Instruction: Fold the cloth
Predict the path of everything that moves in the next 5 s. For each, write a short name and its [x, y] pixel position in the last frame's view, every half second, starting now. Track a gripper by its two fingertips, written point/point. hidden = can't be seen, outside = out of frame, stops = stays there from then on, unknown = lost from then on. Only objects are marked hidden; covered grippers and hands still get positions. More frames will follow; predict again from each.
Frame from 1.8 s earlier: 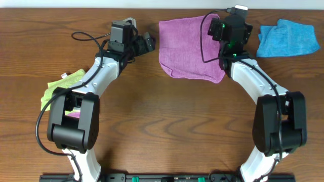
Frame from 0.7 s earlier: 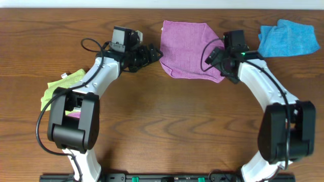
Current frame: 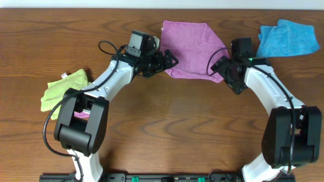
purple cloth: [193, 52] [193, 52] [193, 52] [193, 52] [192, 51] [189, 55] [186, 60] [182, 66] [177, 70] [171, 76] [169, 86]
robot's left gripper: [161, 69]/[177, 62] [163, 76]/[179, 68] [166, 74]/[177, 67] [173, 75]/[179, 72] [172, 75]/[172, 74] [171, 74]/[171, 74] [161, 76]/[161, 76] [153, 93]/[154, 93] [148, 102]/[148, 102] [140, 100]/[140, 100] [133, 115]/[135, 115]
robot's right gripper: [216, 70]/[232, 86] [215, 71]/[229, 87] [215, 70]/[228, 86] [214, 72]/[227, 86] [217, 70]/[227, 81] [219, 72]/[223, 77] [216, 80]/[216, 80] [208, 91]/[208, 91] [206, 99]/[206, 99] [201, 98]/[201, 98] [204, 106]/[206, 106]

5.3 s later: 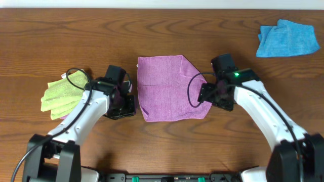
purple cloth: [173, 89] [173, 89] [173, 89] [173, 89] [173, 89] [173, 89] [173, 89] [173, 89] [177, 84] [178, 82] [180, 81]
robot's left gripper: [131, 114]/[135, 113] [129, 108]/[140, 106] [133, 109]/[144, 106] [133, 107]/[145, 104] [133, 106]/[145, 104] [133, 106]/[145, 104] [133, 106]/[145, 104] [133, 106]/[145, 103] [132, 108]/[144, 106] [131, 112]/[143, 110] [130, 112]/[143, 110]
robot's right gripper: [200, 99]/[219, 105] [201, 80]/[218, 79] [183, 67]/[199, 63] [175, 67]/[188, 63] [174, 69]/[186, 65] [177, 70]/[186, 67] [184, 67]/[184, 67] [191, 59]/[191, 59] [201, 52]/[204, 51] [201, 46]/[214, 42] [206, 47]/[220, 43]

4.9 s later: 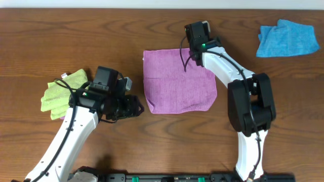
robot's left gripper: [130, 112]/[143, 110] [131, 112]/[143, 109] [131, 111]/[143, 109] [116, 102]/[129, 99] [121, 108]/[130, 101] [134, 114]/[143, 106] [143, 109]/[152, 101] [148, 110]/[156, 102] [150, 106]/[158, 98] [153, 105]/[160, 99] [155, 105]/[156, 105]
robot's right gripper: [205, 48]/[219, 44] [203, 50]/[221, 45] [197, 56]/[216, 50] [211, 59]/[235, 61] [218, 91]/[240, 102] [206, 103]/[222, 116] [207, 102]/[219, 114] [207, 100]/[218, 113] [205, 94]/[215, 106] [205, 94]/[213, 104] [207, 98]/[211, 104]

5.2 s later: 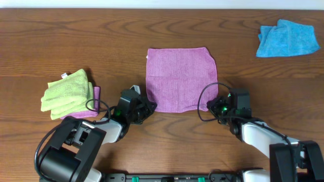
purple cloth: [181, 80] [181, 87] [182, 99] [182, 97] [182, 94] [183, 91] [183, 88] [184, 87] [183, 86] [181, 84] [175, 82]
robot's left gripper: [155, 105]/[156, 105] [156, 113]/[157, 113] [150, 125]/[150, 125] [149, 123]/[149, 123] [147, 104]/[147, 104] [149, 89]/[150, 89] [149, 79]/[149, 79] [150, 76]/[150, 75] [149, 76]/[149, 76] [149, 76]/[149, 76] [137, 70]/[153, 63]
robot's right gripper: [208, 104]/[208, 104] [206, 112]/[206, 112] [210, 128]/[210, 128] [213, 124]/[213, 124] [215, 110]/[215, 110] [215, 99]/[215, 99] [215, 83]/[215, 83] [215, 80]/[215, 80] [214, 78]/[214, 78] [213, 78]/[213, 78] [212, 73]/[233, 80]

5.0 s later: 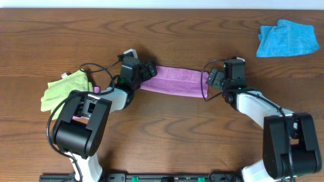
purple cloth: [175, 81] [169, 82] [160, 83] [160, 83] [160, 83] [160, 83] [160, 83] [160, 83] [160, 83] [163, 85] [164, 87]
robot's left gripper: [137, 70]/[153, 62] [126, 80]/[144, 72] [121, 83]/[141, 76] [135, 85]/[136, 85] [137, 85]/[138, 84] [133, 84]/[134, 84] [131, 86]/[132, 86] [131, 86]/[132, 86] [131, 86]/[132, 86] [140, 86]/[140, 86] [147, 89]/[147, 89]
robot's right gripper: [212, 74]/[233, 81] [215, 77]/[237, 85] [212, 81]/[234, 89] [209, 82]/[231, 90] [200, 79]/[220, 89] [192, 77]/[209, 90] [190, 77]/[205, 91] [182, 80]/[195, 92] [186, 84]/[186, 84] [192, 81]/[192, 81] [180, 81]/[180, 81]

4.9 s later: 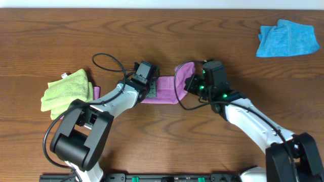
purple cloth: [165, 87] [161, 89] [157, 90] [153, 89] [147, 87] stops
robot's left gripper: [147, 89]/[147, 89] [147, 89]/[147, 89] [140, 80]/[141, 80] [136, 69]/[137, 69] [126, 62]/[127, 62] [114, 62]/[115, 62] [112, 61]/[112, 61] [111, 62]/[112, 62] [111, 62]/[111, 62] [102, 63]/[110, 61] [93, 67]/[113, 61]
robot's right gripper: [185, 81]/[185, 81] [170, 87]/[170, 87] [166, 89]/[166, 89] [159, 90]/[159, 90] [155, 83]/[155, 83] [143, 86]/[143, 86] [137, 86]/[137, 86] [132, 82]/[138, 82] [121, 81]/[142, 79] [139, 71]/[161, 69] [178, 76]/[203, 73]

